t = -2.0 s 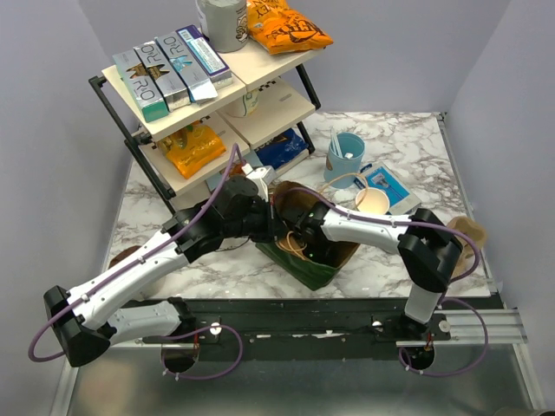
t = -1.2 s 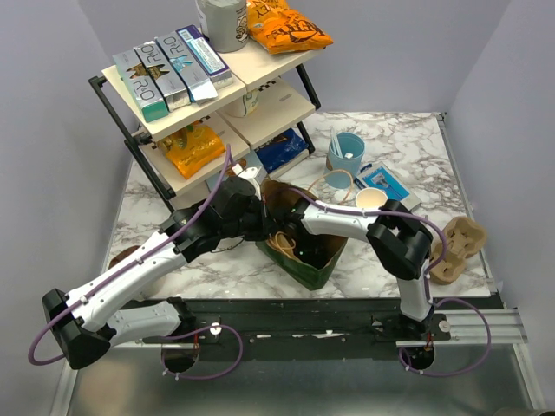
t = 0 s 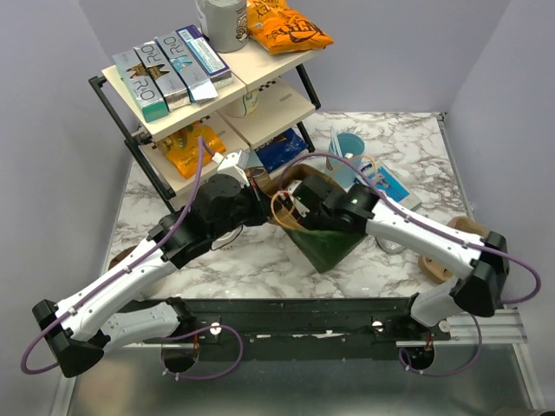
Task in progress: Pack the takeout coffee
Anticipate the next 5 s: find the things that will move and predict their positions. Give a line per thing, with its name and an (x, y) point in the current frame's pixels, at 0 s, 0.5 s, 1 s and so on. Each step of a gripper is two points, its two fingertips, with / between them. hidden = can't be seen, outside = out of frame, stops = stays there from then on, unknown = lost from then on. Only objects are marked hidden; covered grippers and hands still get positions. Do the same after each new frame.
green paper bag: (317, 219) (313, 216) (311, 237) (300, 238) (302, 244) (311, 226) (313, 224) stops
brown pulp cup carrier: hidden (313, 230) (318, 237) (302, 239) (302, 241) (314, 240) stops
robot's left gripper: (279, 204)/(279, 204) (281, 211)/(281, 211) (283, 224)/(283, 224) (275, 225)/(275, 225) (278, 224)/(278, 224) (284, 224)/(290, 225) (268, 205)/(298, 209) (212, 207)/(245, 198) (192, 237)/(215, 218) (200, 233)/(213, 219) (204, 236)/(214, 225)
robot's right gripper: (317, 238)/(323, 231) (301, 206)/(310, 196) (309, 207)/(328, 171) (313, 192)/(337, 158) (320, 176)/(352, 157) (333, 165)/(366, 158) (346, 161)/(378, 155) (339, 165)/(367, 144) (341, 181)/(369, 167) (344, 178)/(374, 167) (344, 180)/(374, 169)

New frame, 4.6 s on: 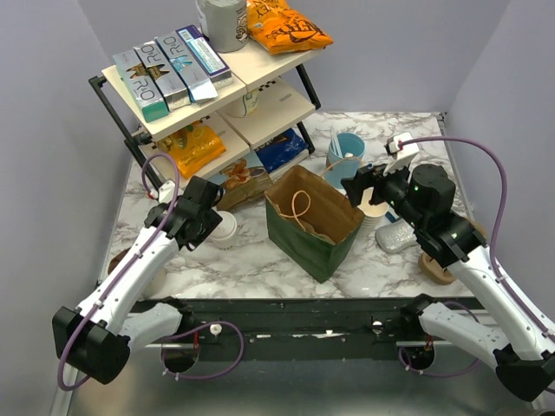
white lidded coffee cup: (223, 230) (223, 230) (223, 230) (224, 228) (226, 226) (225, 224) (224, 223) (223, 220) (224, 209) (233, 193) (250, 184)
robot's left gripper: (202, 233)/(213, 221) (204, 236)/(214, 225) (206, 235)/(214, 227) (209, 230)/(213, 227) (211, 228)/(213, 226) (211, 227)/(214, 224) (212, 226)/(212, 226) (207, 222)/(207, 222) (206, 209)/(206, 209) (209, 189)/(209, 189) (229, 162)/(229, 162)
robot's right gripper: (344, 178)/(374, 167) (344, 180)/(374, 169) (342, 181)/(372, 171) (342, 181)/(372, 171) (343, 181)/(373, 171) (344, 180)/(374, 170) (345, 180)/(375, 170) (346, 180)/(376, 170) (346, 183)/(375, 167) (345, 195)/(372, 182) (335, 210)/(343, 202)

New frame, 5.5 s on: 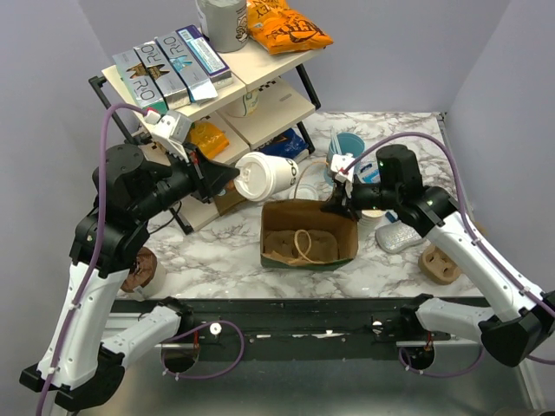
green paper bag: (309, 235) (302, 225) (297, 219) stops
white lidded coffee cup: (266, 175) (268, 182) (274, 170) (292, 153) (309, 180) (309, 198) (312, 206) (315, 213) (317, 218) stops
robot's left gripper: (238, 168)/(238, 168) (244, 186)/(244, 186) (245, 162)/(245, 162) (275, 139)/(275, 139) (288, 165)/(288, 165) (300, 183)/(300, 183) (307, 190)/(307, 190) (305, 200)/(305, 200) (307, 206)/(307, 206) stops
robot's right gripper: (321, 207)/(321, 207) (306, 201)/(305, 194) (313, 183)/(325, 153) (346, 179)/(374, 158) (375, 188)/(409, 177) (375, 190)/(408, 181) (374, 192)/(407, 183) stops

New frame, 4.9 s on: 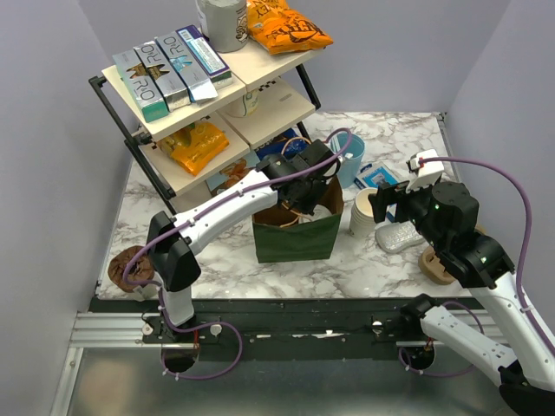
robot's left gripper: (307, 210)/(307, 210) (307, 213)/(307, 213) (308, 214)/(308, 214) (308, 214)/(310, 215) (303, 212)/(313, 218) (302, 203)/(318, 214) (297, 183)/(319, 195) (270, 156)/(304, 169) (206, 177)/(242, 175) (199, 186)/(234, 181) (198, 185)/(233, 180)
robot's right gripper: (371, 194)/(404, 184) (371, 195)/(404, 185) (370, 195)/(403, 186) (370, 196)/(403, 186) (370, 196)/(402, 186) (369, 196)/(402, 186) (368, 189)/(401, 180) (355, 154)/(387, 147) (334, 148)/(356, 141) (330, 153)/(350, 146) (334, 155)/(349, 149)

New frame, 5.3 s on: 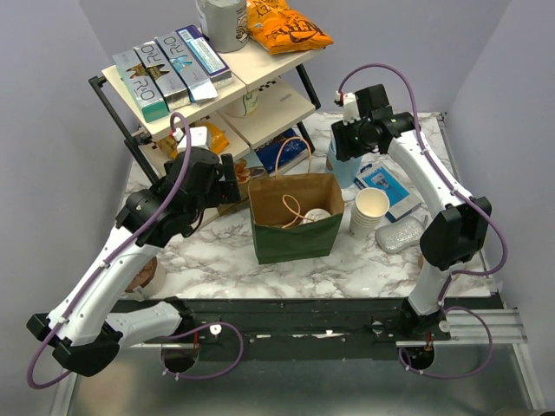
white wrapped straw: hidden hidden (345, 156) (349, 150) (352, 144) (341, 133) (307, 162) (283, 188) (267, 205) (258, 215) (258, 215)
robot's left gripper: (199, 188)/(233, 184) (199, 187)/(233, 184) (201, 189)/(235, 186) (202, 189)/(236, 187) (205, 188)/(239, 187) (203, 187)/(237, 185) (203, 192)/(236, 190) (201, 197)/(234, 195) (202, 202)/(234, 199) stops
robot's right gripper: (338, 158)/(350, 152) (344, 156)/(349, 154) (344, 151)/(349, 149) (345, 148)/(345, 148) (356, 134)/(356, 134) (374, 119)/(374, 119) (328, 170)/(328, 170) (316, 180)/(316, 180) (287, 187)/(289, 182) (299, 176)/(321, 155) (364, 175)/(393, 171)

